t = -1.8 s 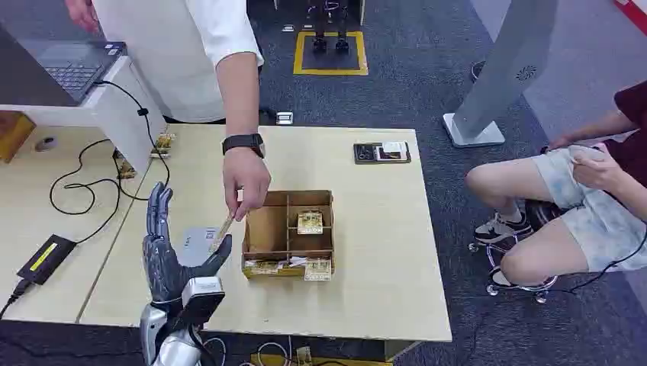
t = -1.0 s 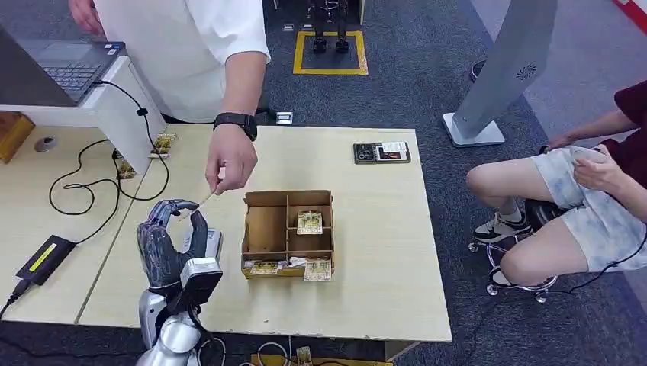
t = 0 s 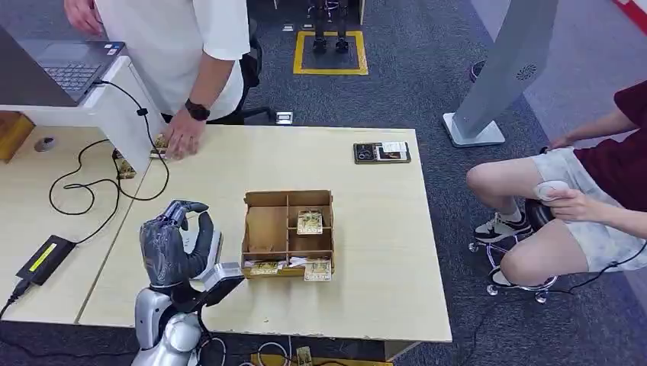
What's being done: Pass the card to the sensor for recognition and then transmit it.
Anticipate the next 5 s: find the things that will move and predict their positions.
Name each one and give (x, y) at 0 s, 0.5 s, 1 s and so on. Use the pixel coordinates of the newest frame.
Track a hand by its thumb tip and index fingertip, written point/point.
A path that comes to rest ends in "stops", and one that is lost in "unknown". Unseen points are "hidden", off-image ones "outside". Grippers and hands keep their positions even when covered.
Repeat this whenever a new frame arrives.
yellow illustrated card: (190, 206) (188, 209) (191, 222) (195, 235) (198, 248) (201, 247) (204, 231) (203, 204) (201, 181) (199, 174) (203, 172)
grey card reader: (198, 253) (198, 253) (205, 257) (212, 262) (219, 266) (222, 267) (222, 267) (215, 254) (208, 242) stops
white handheld controller: (555, 193) (546, 216) (542, 221) (539, 226) (535, 231) (545, 209) (553, 171) (552, 158) (551, 153) (548, 156) (588, 163)
robot hand: (204, 213)/(207, 207) (180, 218)/(184, 210) (186, 230)/(187, 221) (191, 241)/(191, 232) (197, 252)/(194, 243) (200, 250)/(197, 242) (201, 234)/(200, 225) (197, 208)/(197, 200) (193, 186)/(192, 178) (191, 180)/(189, 171) (205, 193)/(172, 153)
standing person's right hand in image, with watch: (163, 148)/(169, 157) (156, 148)/(161, 158) (167, 143)/(174, 153) (179, 138)/(188, 148) (191, 133)/(201, 143) (193, 137)/(201, 150) (218, 214)/(232, 230) (213, 220)/(227, 235) (202, 206)/(215, 219) (205, 170)/(200, 182) (207, 161)/(209, 169)
seated person's right hand in image: (550, 193)/(542, 203) (540, 217)/(539, 227) (539, 218)/(534, 229) (538, 219)/(530, 230) (537, 219)/(526, 232) (549, 196)/(532, 210) (550, 167)/(538, 173) (555, 151)/(538, 158) (559, 140)/(538, 151) (555, 143)/(533, 155) (601, 152)/(572, 156)

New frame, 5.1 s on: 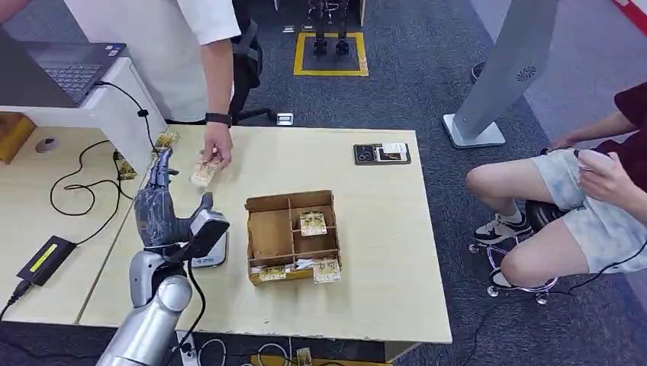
yellow illustrated card: (204, 172) (189, 147) stops
white handheld controller: (596, 165) (637, 170) (636, 175) (621, 173) (590, 169) (572, 171) (563, 175) stops
robot hand: (208, 195)/(169, 150) (203, 207)/(154, 160) (226, 258)/(181, 204) (250, 307)/(219, 249) (271, 325)/(252, 267) (289, 311)/(276, 256) (292, 293)/(280, 240) (281, 286)/(274, 235) (271, 283)/(274, 241) (270, 279)/(275, 258) (271, 278)/(278, 272)
standing person's right hand in image, with watch: (207, 160)/(211, 167) (192, 136)/(196, 141) (189, 140)/(195, 141) (187, 144)/(195, 140) stops
seated person's right hand in image: (610, 154)/(579, 157) (629, 157)/(620, 172) (629, 165)/(621, 179) (631, 166)/(605, 169) (596, 162)/(572, 164) (575, 163)/(556, 166) (565, 167)/(546, 172) (563, 170)/(544, 175) stops

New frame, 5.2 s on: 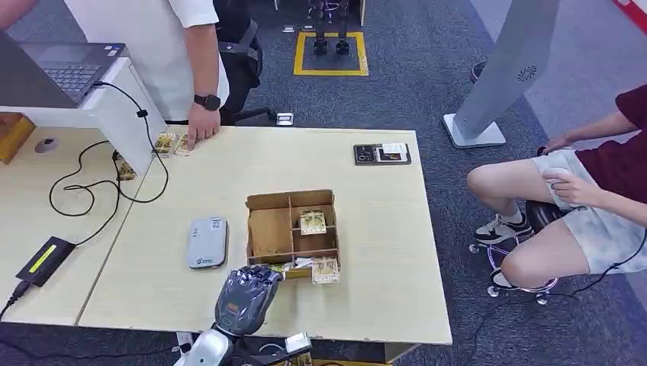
yellow illustrated card: (275, 270) (281, 252) hidden hidden hidden hidden hidden hidden hidden hidden hidden
yellow illustrated card: (325, 270) (325, 270) (325, 278) (325, 300) (325, 302) (326, 304) (364, 324) (345, 311) (310, 289) (278, 271) (267, 268)
white handheld controller: (559, 179) (564, 179) (565, 179) (561, 180) (555, 179) (554, 178) (552, 179) (549, 175) (546, 169) (545, 163) (548, 161)
robot hand: (274, 280)/(280, 275) (277, 296)/(286, 256) (279, 290)/(277, 242) (269, 283)/(261, 236) (263, 285)/(258, 238) (272, 294)/(275, 247) (276, 298)/(280, 251) (275, 292)/(278, 245) (273, 284)/(275, 237) (272, 276)/(274, 230) (274, 270)/(278, 247)
standing person's right hand in image, with watch: (190, 148)/(199, 141) (189, 148)/(199, 141) (189, 148)/(199, 141) (234, 160)/(244, 155) (330, 183)/(340, 187) (326, 272)/(345, 310) (353, 311)/(376, 349) (339, 300)/(358, 329) (310, 281)/(324, 301) (285, 268)/(291, 279) (312, 253)/(317, 268)
standing person's left hand in image: outside outside outside outside (83, 15)/(69, 20) (174, 27)/(168, 34) (198, 47)/(195, 54) (198, 54)/(197, 62) (199, 58)/(199, 66) stops
seated person's right hand in image: (561, 172)/(543, 176) (565, 172)/(548, 176) (566, 172)/(549, 177) (562, 172)/(544, 177) (556, 170)/(539, 175) (555, 169)/(538, 174) (553, 169)/(536, 174) (550, 165)/(534, 170) (547, 160)/(531, 165) (546, 154)/(530, 159) (549, 152)/(533, 157)

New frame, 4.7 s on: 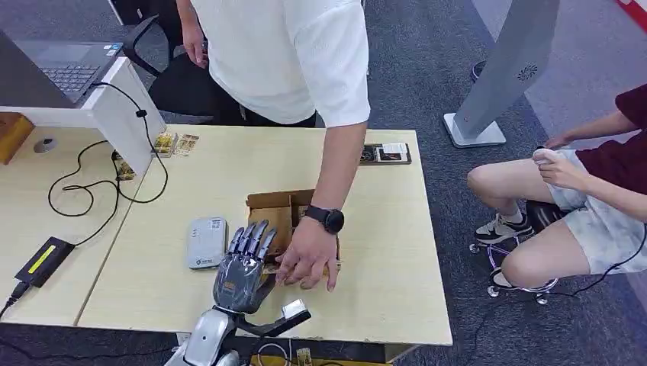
yellow illustrated card: hidden hidden (316, 265) (319, 263) (322, 262) (319, 251) stops
yellow illustrated card: (269, 270) (266, 267) hidden hidden hidden (268, 242) (266, 231) (253, 204) (231, 166) (211, 136) (198, 139)
white handheld controller: (548, 161) (548, 161) (548, 160) (549, 155) (551, 151) (554, 147) (554, 143) (563, 141) (577, 140) (594, 143) (621, 163)
robot hand: (273, 275)/(275, 230) (275, 266)/(280, 259) (278, 263)/(281, 256) (277, 261)/(280, 253) (276, 259)/(279, 251) (273, 245)/(276, 237) (269, 234)/(272, 226) (268, 228)/(263, 208) (270, 225)/(250, 186) (269, 224)/(235, 170) (252, 230)/(207, 180)
standing person's right hand in image, with watch: (280, 272)/(280, 281) (334, 240)/(342, 260) (316, 263)/(315, 271) (319, 257)/(319, 269) (322, 252)/(323, 267) (312, 215)/(318, 231) (283, 203)/(297, 224) (256, 188)/(269, 208) (237, 154)/(242, 166) (228, 134)/(227, 139) (261, 164)/(263, 172)
seated person's right hand in image: (549, 152)/(533, 157) (549, 152)/(533, 157) (549, 151)/(533, 156) (553, 147)/(535, 152) (558, 143)/(537, 149) (564, 138)/(540, 145) (566, 135)/(540, 140) (574, 132)/(547, 138) (590, 130)/(561, 137) (606, 133)/(578, 140) (626, 154)/(606, 160)

